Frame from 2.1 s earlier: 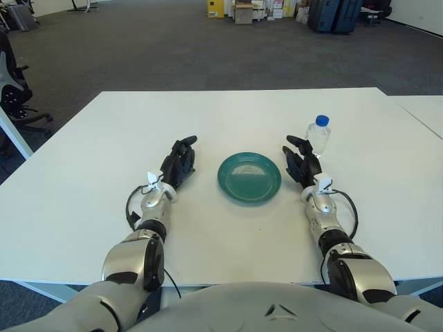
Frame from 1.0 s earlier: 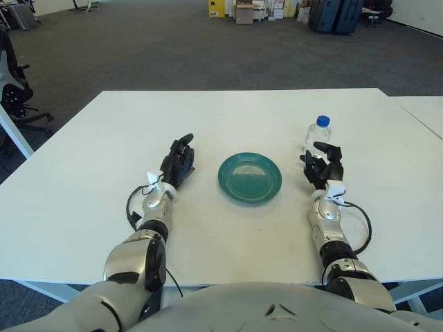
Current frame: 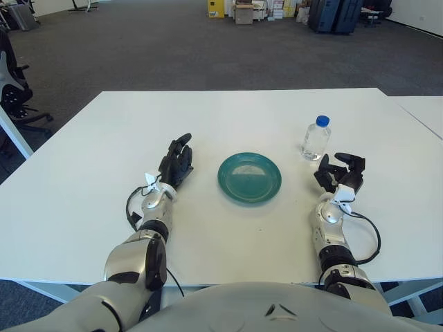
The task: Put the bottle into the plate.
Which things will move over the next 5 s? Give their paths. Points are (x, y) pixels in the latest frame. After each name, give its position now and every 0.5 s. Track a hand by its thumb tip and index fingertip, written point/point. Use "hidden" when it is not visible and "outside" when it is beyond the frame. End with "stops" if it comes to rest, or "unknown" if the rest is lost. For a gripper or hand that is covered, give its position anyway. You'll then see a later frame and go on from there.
clear bottle with blue cap: (316, 140) (314, 138) (312, 136) (311, 135) (311, 134) (304, 133) (293, 130) (281, 129) (266, 130) (261, 130) (261, 130)
hand on the right: (326, 155)/(336, 155) (316, 148)/(332, 145) (307, 143)/(333, 137) (303, 139)/(334, 133) (298, 137)/(329, 130) (289, 139)/(318, 129) (280, 144)/(305, 130) (270, 147)/(290, 132) (259, 144)/(268, 140) (260, 143)/(264, 142) (264, 141)/(267, 141)

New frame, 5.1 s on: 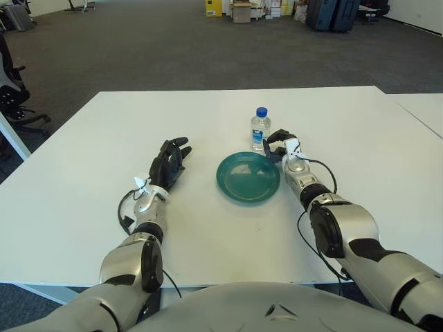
clear bottle with blue cap: (261, 130) (261, 130) (261, 130) (261, 130) (261, 130) (261, 130) (260, 130) (257, 129) (248, 130) (237, 133) (231, 138)
hand on the left: (190, 148)/(187, 139) (192, 149)/(188, 140) (193, 149)/(190, 140) (192, 146)/(192, 137) (191, 143)/(195, 133) (190, 142)/(195, 132) (190, 142)/(195, 132) (188, 143)/(194, 133) (185, 145)/(191, 135) (185, 144)/(187, 135) (187, 143)/(183, 134)
hand on the right: (264, 140)/(268, 140) (268, 140)/(273, 140) (271, 139)/(277, 138) (269, 137)/(279, 132) (267, 136)/(282, 126) (265, 136)/(280, 124) (259, 137)/(275, 123) (249, 137)/(267, 120) (236, 137)/(255, 116) (231, 139)/(246, 121) (236, 139)/(244, 131)

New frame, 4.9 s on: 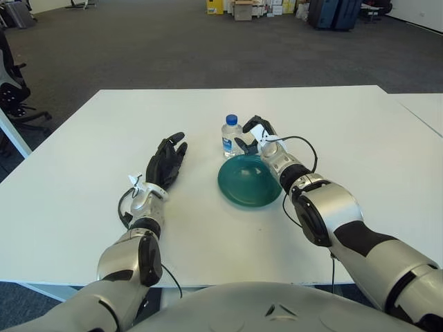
hand on the left: (186, 143)/(183, 134) (192, 142)/(183, 134) (194, 144)/(183, 136) (193, 144)/(189, 135) (189, 128)/(194, 119) (187, 133)/(193, 123) (190, 136)/(194, 125) (197, 135)/(200, 123) (205, 135)/(205, 122) (210, 137)/(209, 122) (216, 142)/(214, 123)
hand on the right: (235, 139)/(244, 131) (237, 137)/(244, 131) (238, 134)/(244, 129) (240, 128)/(244, 125) (250, 126)/(255, 120) (278, 118)/(288, 109) (285, 121)/(297, 108) (284, 125)/(296, 110) (281, 126)/(293, 111) (280, 127)/(291, 111) (281, 128)/(292, 114)

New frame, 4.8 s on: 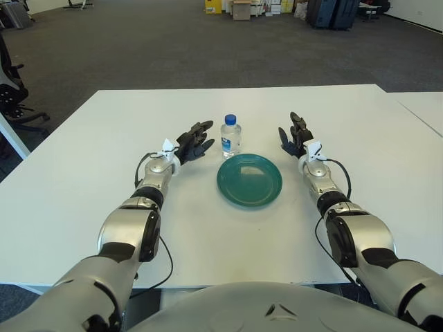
clear bottle with blue cap: (231, 138) (231, 138) (231, 138) (231, 138) (234, 137) (237, 137) (244, 138) (245, 138) (242, 136) (239, 135) (236, 134)
hand on the left: (214, 140)/(213, 122) (219, 143)/(217, 124) (224, 143)/(222, 124) (230, 140)/(226, 122) (237, 138)/(229, 121) (243, 137)/(233, 121) (252, 138)/(240, 122) (254, 138)/(239, 123) (250, 139)/(237, 125) (246, 141)/(234, 125) (242, 142)/(232, 124)
hand on the right: (280, 128)/(291, 113) (282, 129)/(293, 115) (284, 132)/(295, 119) (284, 134)/(295, 121) (287, 138)/(298, 125) (291, 143)/(301, 129) (292, 144)/(299, 130) (296, 144)/(298, 131) (303, 143)/(303, 132) (308, 143)/(305, 132) (310, 143)/(305, 132)

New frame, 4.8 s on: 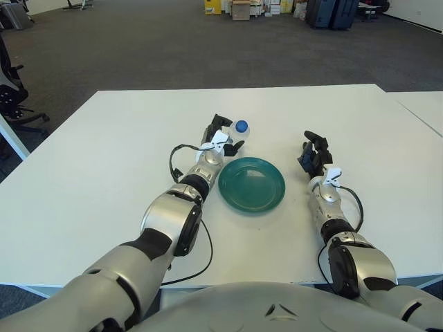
clear bottle with blue cap: (237, 135) (234, 134) (230, 130) (224, 115) (224, 122) (230, 139) (231, 147) (233, 156) (238, 164) (248, 168) (255, 171)
hand on the left: (244, 142)/(233, 124) (240, 141)/(230, 124) (237, 138)/(227, 120) (233, 124)/(224, 102) (229, 133)/(224, 109) (231, 151)/(230, 126) (231, 160)/(233, 135) (231, 168)/(236, 144) (233, 177)/(242, 152) (238, 179)/(252, 156) (241, 179)/(258, 159)
hand on the right: (309, 143)/(305, 132) (310, 143)/(304, 132) (310, 143)/(302, 133) (308, 142)/(300, 132) (307, 140)/(300, 131) (304, 140)/(298, 131) (302, 139)/(296, 131) (300, 139)/(294, 131) (298, 138)/(292, 130) stops

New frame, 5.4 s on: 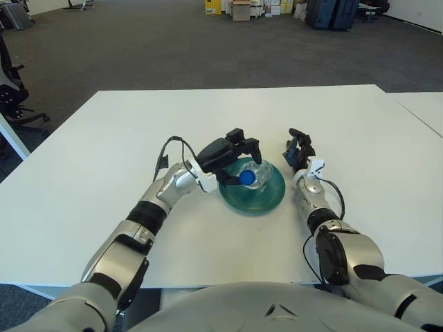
clear bottle with blue cap: (256, 174) (252, 170) (249, 166) (251, 166) (258, 172) (265, 178) stops
green plate: (252, 184) (252, 184) (252, 185) (253, 186) (257, 188) (260, 190) stops
hand on the left: (242, 181)/(260, 163) (236, 175)/(256, 159) (234, 169)/(253, 152) (236, 167)/(254, 143) (236, 167)/(255, 134) (235, 168)/(256, 124) (216, 152)/(231, 119) (198, 135)/(206, 114) (184, 124)/(186, 111) (185, 130)/(186, 117) (186, 131)/(188, 120)
hand on the right: (295, 138)/(290, 130) (294, 138)/(289, 129) (296, 138)/(290, 130) (296, 138)/(290, 130) (296, 138)/(290, 130) (296, 138)/(291, 130) (298, 139)/(292, 130) (299, 139)/(294, 130) (301, 139)/(296, 130) (305, 141)/(300, 131) (305, 142)/(300, 132)

